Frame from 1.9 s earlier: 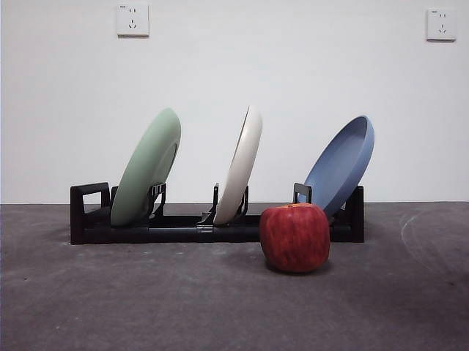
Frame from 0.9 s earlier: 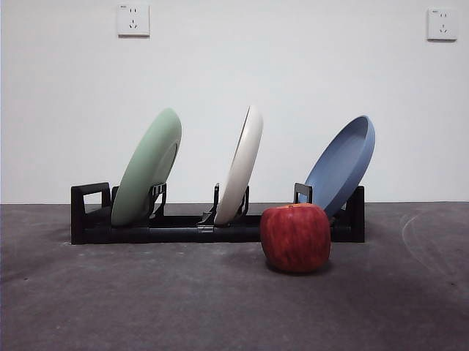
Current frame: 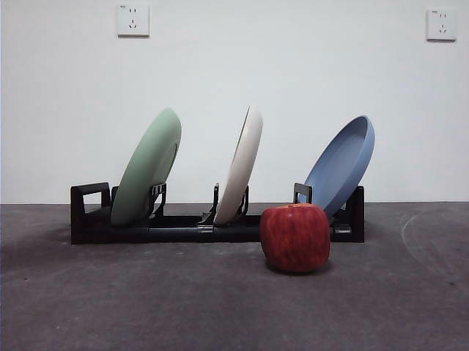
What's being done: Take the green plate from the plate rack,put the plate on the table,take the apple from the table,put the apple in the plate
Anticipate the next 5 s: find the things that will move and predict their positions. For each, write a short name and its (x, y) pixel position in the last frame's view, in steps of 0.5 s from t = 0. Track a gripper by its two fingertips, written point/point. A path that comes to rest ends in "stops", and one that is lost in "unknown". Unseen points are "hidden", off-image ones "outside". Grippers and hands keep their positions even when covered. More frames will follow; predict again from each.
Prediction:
green plate: (147, 167) (147, 167) (147, 167) (147, 167) (146, 167) (147, 164) (145, 89) hidden (11, 18) (74, 179) (110, 254)
black plate rack: (217, 218) (217, 218) (217, 218) (217, 218) (217, 218) (215, 218) (209, 218) stops
white plate: (240, 165) (240, 165) (240, 165) (240, 165) (240, 165) (239, 165) (233, 165) stops
blue plate: (337, 170) (337, 170) (337, 170) (337, 170) (337, 170) (336, 170) (329, 170) stops
left gripper: outside outside (111, 28)/(151, 2) (134, 79)/(173, 63) (150, 113)/(181, 108) (161, 119)/(174, 121) (169, 48)/(175, 51) outside outside (142, 183)/(149, 188) (165, 257)/(173, 264)

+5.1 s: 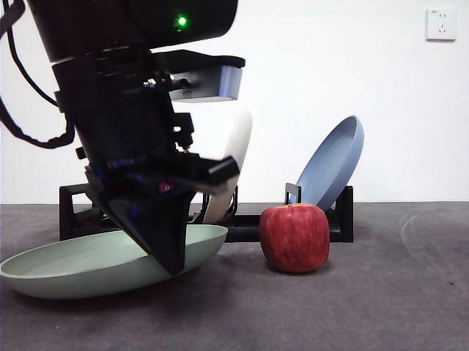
green plate: (114, 261) (115, 271) stops
red apple: (295, 238) (295, 238) (295, 238) (295, 238) (295, 238) (308, 225) (205, 49) (134, 92) (123, 209) (125, 234) (124, 239)
left gripper: (168, 268)/(176, 275) (161, 274)/(185, 284) outside outside outside outside outside outside outside outside outside
right gripper: outside outside (383, 12)/(453, 62) (304, 115)/(372, 138) (261, 215)/(330, 213) (279, 218)/(339, 209) (177, 41)/(240, 48) (104, 72)/(172, 93) (92, 195)/(161, 199) (93, 222)/(163, 220) (92, 227)/(164, 223)

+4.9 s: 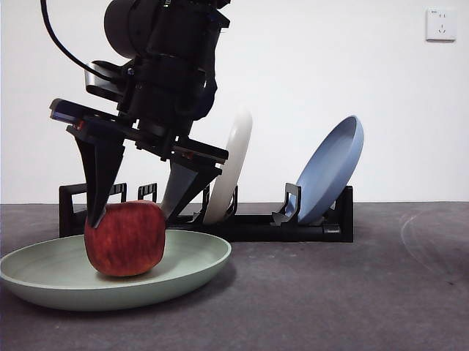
right gripper: (93, 227)/(163, 222) (86, 226)/(164, 228) (113, 162)/(193, 176) outside outside outside outside outside outside outside outside

